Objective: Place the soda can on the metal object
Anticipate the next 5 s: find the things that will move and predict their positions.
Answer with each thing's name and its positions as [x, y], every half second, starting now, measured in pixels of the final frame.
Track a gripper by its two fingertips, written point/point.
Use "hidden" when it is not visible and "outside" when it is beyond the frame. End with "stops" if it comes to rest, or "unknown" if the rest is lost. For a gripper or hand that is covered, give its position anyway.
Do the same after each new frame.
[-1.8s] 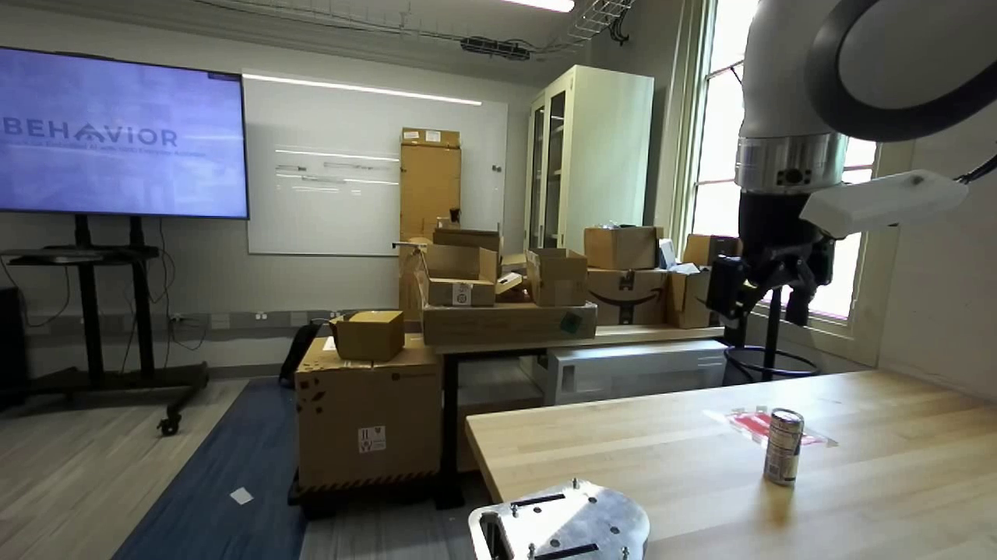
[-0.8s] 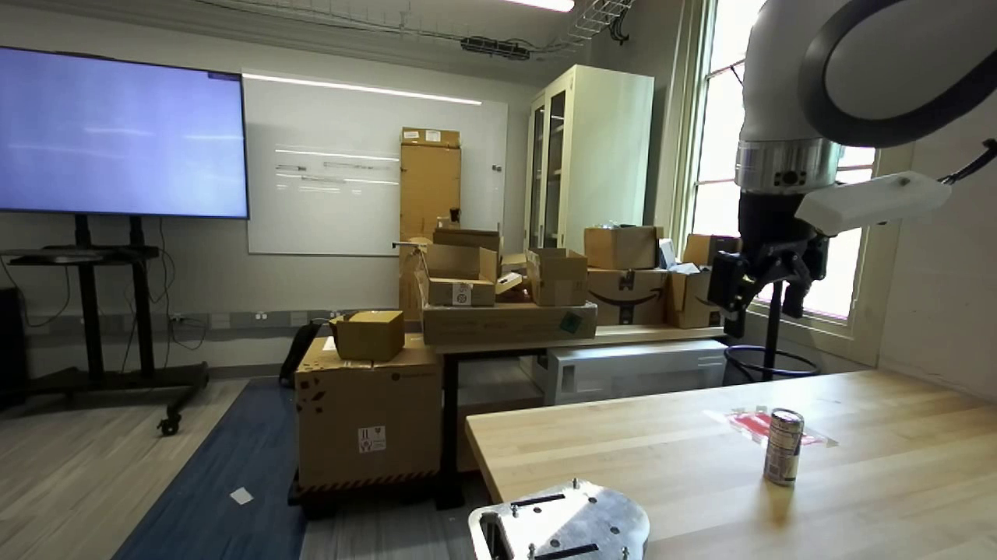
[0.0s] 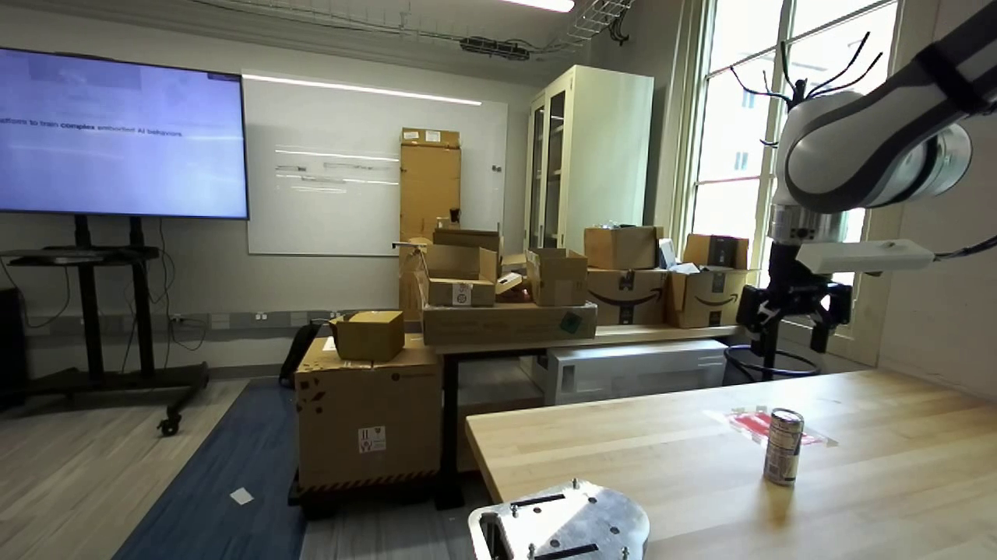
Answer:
silver soda can: [784, 446] [784, 446] [784, 446] [784, 446] [784, 446] [784, 446] [783, 445] [783, 439] [782, 433] [760, 400] [678, 371]
gripper: [813, 350]/[761, 355] [834, 379]/[778, 378] [828, 399]/[772, 395] [820, 407]/[766, 401] [817, 412]/[765, 405] [812, 418]/[761, 412] [809, 431]/[759, 424] [803, 436]/[762, 429] [799, 436]/[768, 431] [783, 389]/[753, 384] [692, 352]/[665, 348]

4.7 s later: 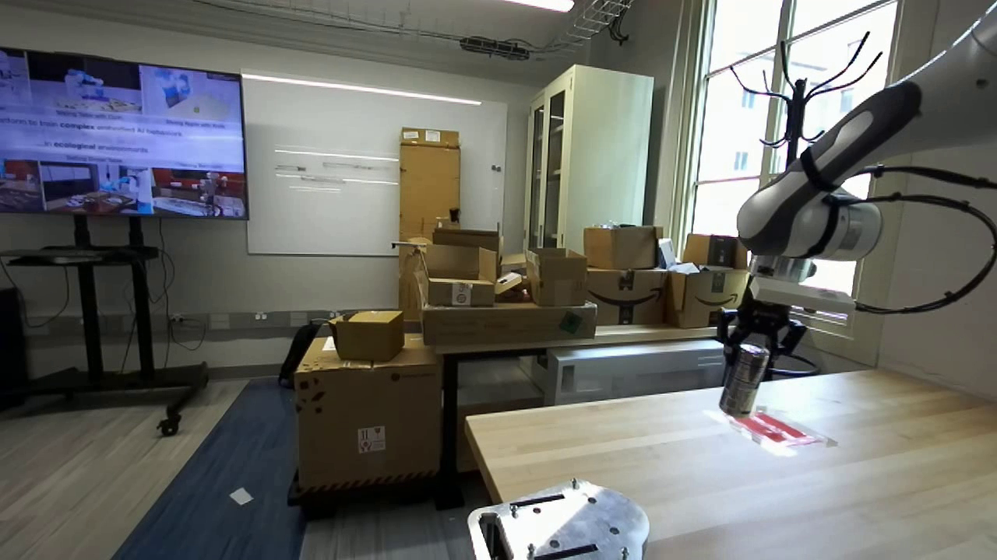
silver soda can: [745, 380] [648, 368] [595, 383] [591, 404] [588, 425] [584, 446] [582, 466] [579, 472] [578, 478] stops
gripper: [759, 369]/[729, 364] [660, 354]/[632, 352] [607, 364]/[579, 367] [586, 380]/[560, 384] [589, 408]/[563, 414] [594, 425]/[568, 432] [593, 444]/[566, 451] [590, 451]/[563, 457] [589, 455]/[562, 461] [591, 456]/[562, 463] [590, 412]/[546, 419]

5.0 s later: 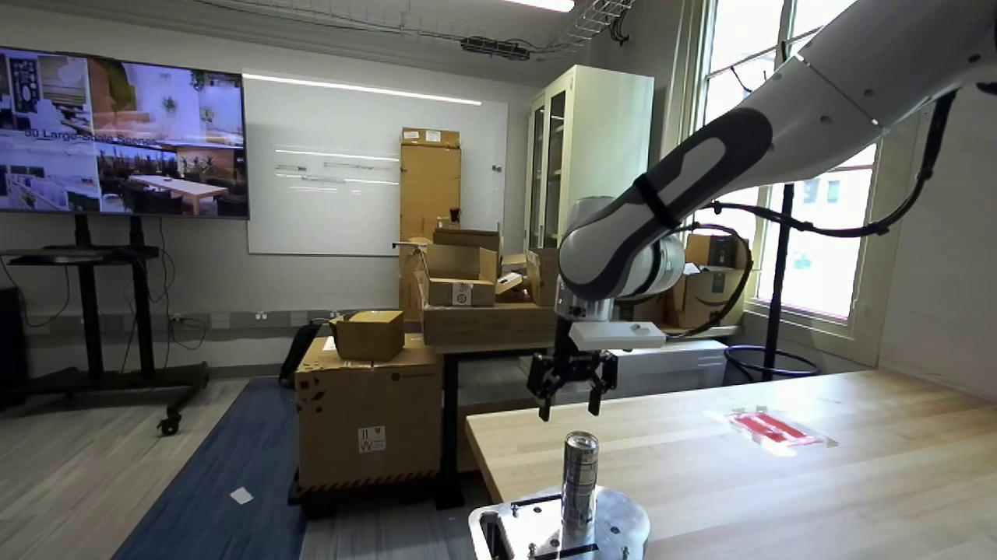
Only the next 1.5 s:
gripper: [590, 412]/[546, 419] [630, 365]/[585, 369] [709, 381]/[661, 383] [746, 387]/[695, 388]

